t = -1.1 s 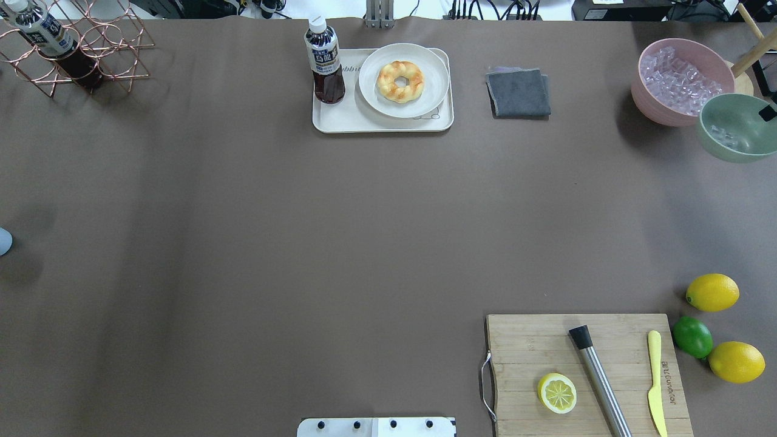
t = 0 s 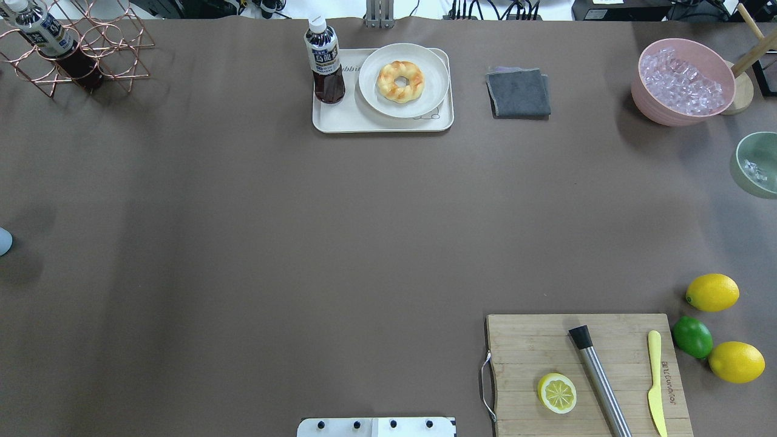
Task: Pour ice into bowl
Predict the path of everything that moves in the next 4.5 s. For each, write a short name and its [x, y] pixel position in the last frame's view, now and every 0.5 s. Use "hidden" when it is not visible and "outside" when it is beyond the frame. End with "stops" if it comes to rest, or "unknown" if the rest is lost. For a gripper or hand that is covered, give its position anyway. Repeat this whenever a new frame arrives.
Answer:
green bowl: [767, 165] [767, 185] [763, 206] stops

